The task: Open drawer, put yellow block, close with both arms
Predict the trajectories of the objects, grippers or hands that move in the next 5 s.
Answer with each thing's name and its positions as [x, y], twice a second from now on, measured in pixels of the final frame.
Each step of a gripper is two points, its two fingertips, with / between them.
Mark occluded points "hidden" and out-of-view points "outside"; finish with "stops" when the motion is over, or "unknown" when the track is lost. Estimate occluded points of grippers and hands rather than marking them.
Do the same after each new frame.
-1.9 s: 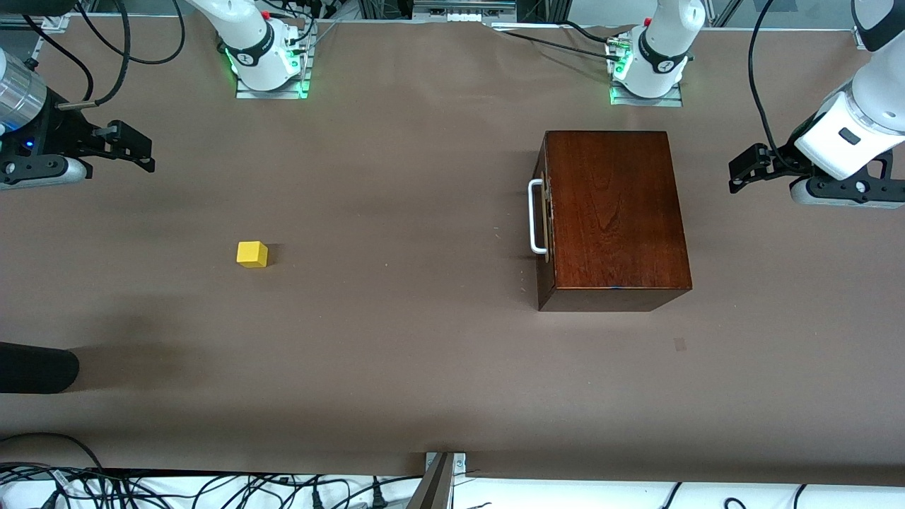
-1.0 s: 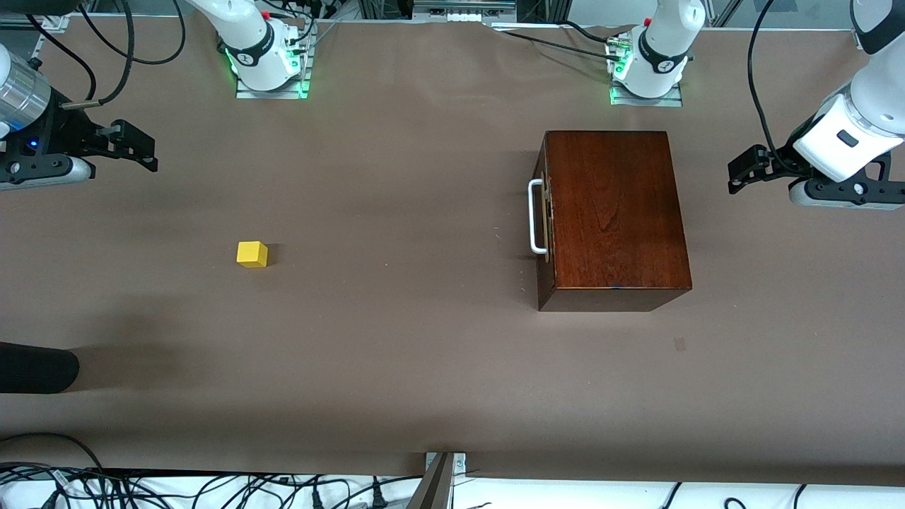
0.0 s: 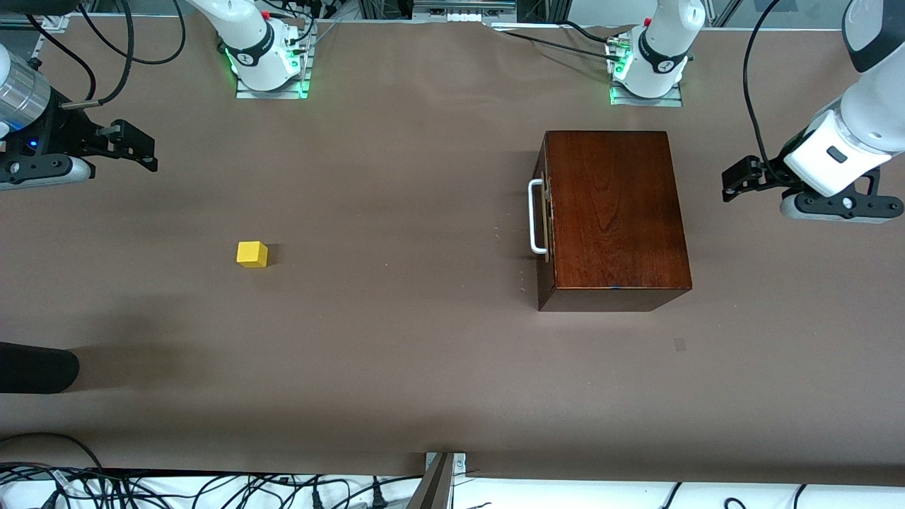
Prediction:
wooden drawer with white handle: [604, 219] [604, 219] [604, 219] [604, 219] [604, 219] [604, 219] [604, 219] [604, 219] [604, 219] [602, 219] [582, 219]
robot's left gripper: [725, 194]/[780, 198] [669, 181]/[725, 192] [556, 201]/[607, 211] [513, 224]/[558, 232] [486, 202]/[528, 206] [500, 199]/[539, 203] [498, 199]/[537, 202] [499, 203]/[538, 205] [496, 208]/[533, 209] [494, 211]/[531, 211] [473, 214]/[510, 212]

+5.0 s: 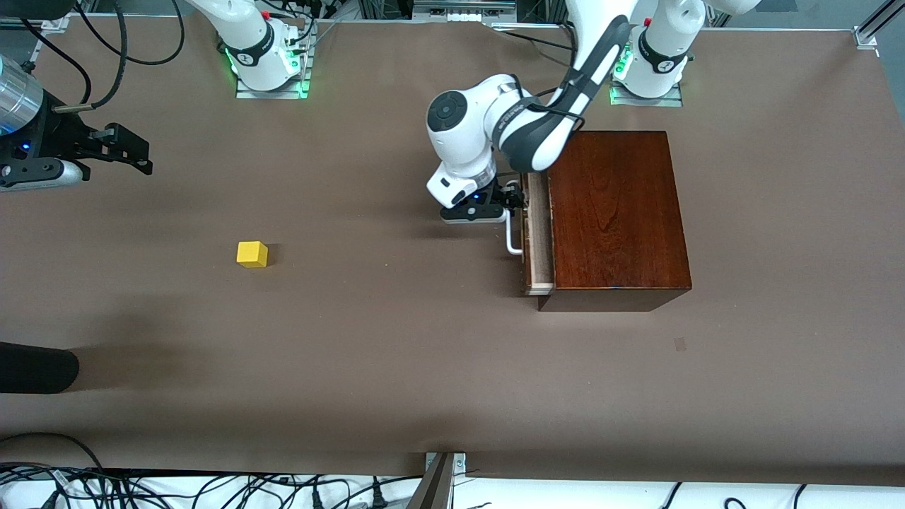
yellow block: [252, 255] [252, 255] [252, 255] [252, 255] [252, 255] [252, 255] [252, 255] [252, 255] [252, 255] [253, 255] [284, 249]
wooden drawer with white handle: [581, 219] [564, 219] [551, 219] [540, 219] stops
robot's left gripper: [471, 214]/[509, 212] [447, 219]/[485, 216] [442, 222]/[480, 216] [426, 220]/[465, 216] [429, 211]/[469, 205] [481, 199]/[528, 195] [568, 205]/[622, 211] [678, 204]/[734, 219] [705, 174]/[760, 185] [709, 175]/[764, 186] [723, 186]/[776, 198]
robot's right gripper: [91, 175]/[148, 170] [91, 175]/[148, 170] [91, 176]/[148, 171] [105, 199]/[159, 195] [129, 216]/[180, 212] [157, 240]/[204, 235] [193, 258]/[234, 254] [219, 258]/[256, 255] [232, 257]/[267, 254] [243, 257]/[264, 255] [268, 255]/[290, 250]

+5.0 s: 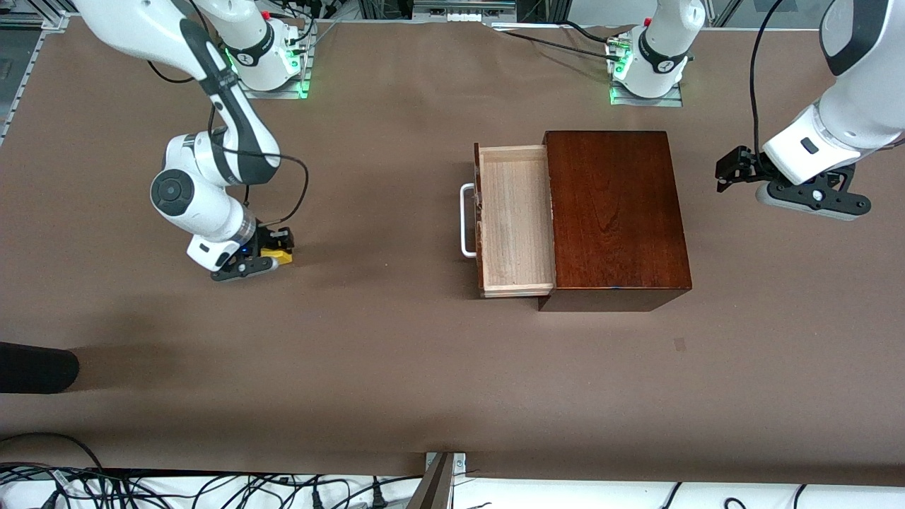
yellow block: [277, 252] [340, 230] [442, 185] [513, 150] [505, 176] [498, 201] [498, 209] stops
robot's left gripper: [721, 186]/[775, 197] [730, 185]/[781, 199] [728, 181]/[779, 194] [728, 180]/[779, 194] [728, 179]/[779, 192] [728, 179]/[779, 192] [728, 178]/[779, 192] [728, 178]/[779, 192] [728, 178]/[779, 192] [696, 154]/[743, 177] [595, 137]/[632, 171]
robot's right gripper: [264, 256]/[286, 251] [327, 236]/[348, 223] [431, 195]/[445, 175] [512, 162]/[517, 142] [507, 191]/[505, 171] [500, 213]/[497, 193] [500, 223]/[497, 203] [499, 226]/[497, 192] [463, 224]/[471, 182] [301, 251]/[339, 203] [153, 224]/[210, 183]

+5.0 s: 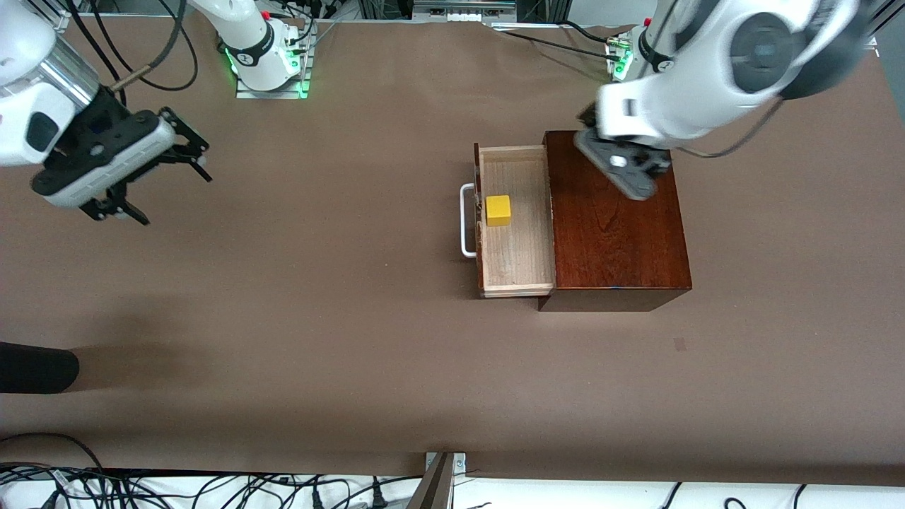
yellow block: [498, 211] [498, 211] [498, 211] [498, 211] [500, 211] [517, 211] hidden hidden hidden hidden hidden
wooden drawer with white handle: [536, 219] [536, 219] [536, 219] [536, 219] [537, 219] [554, 219] [572, 219] [589, 219] [600, 219] stops
robot's left gripper: [587, 135]/[623, 171] [463, 155]/[486, 194] [420, 172]/[423, 213] [430, 189]/[424, 225] [457, 196]/[450, 232] [476, 193]/[471, 229] [495, 200]/[493, 237] [515, 202]/[516, 240] [520, 203]/[522, 241] [526, 203]/[528, 241] [508, 200]/[513, 239]
robot's right gripper: [149, 220]/[206, 181] [95, 189]/[152, 164] [105, 187]/[160, 176] [109, 188]/[163, 180] [105, 189]/[160, 182] [98, 190]/[155, 184] stops

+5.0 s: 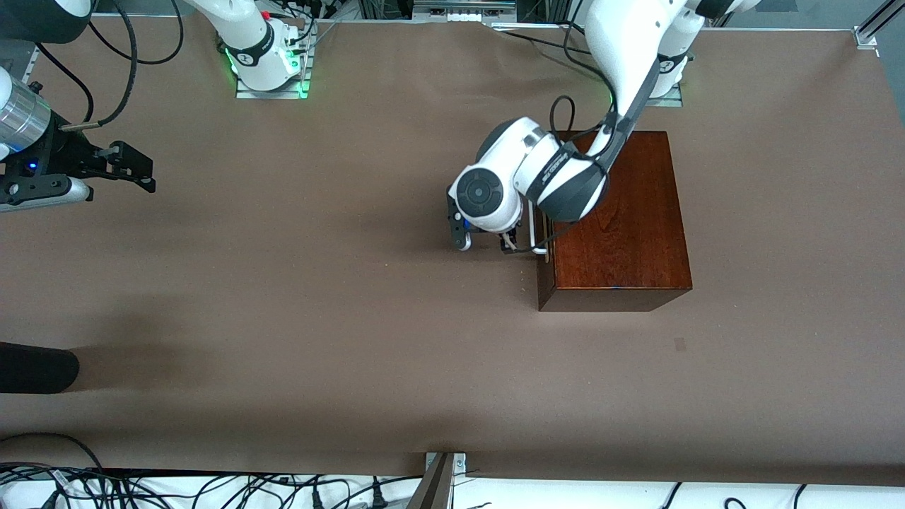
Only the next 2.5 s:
robot's left gripper: [505, 198]/[511, 238] [515, 189]/[539, 228] [630, 208]/[676, 238] [709, 208]/[765, 215] [743, 168]/[800, 172] [738, 174]/[793, 177]

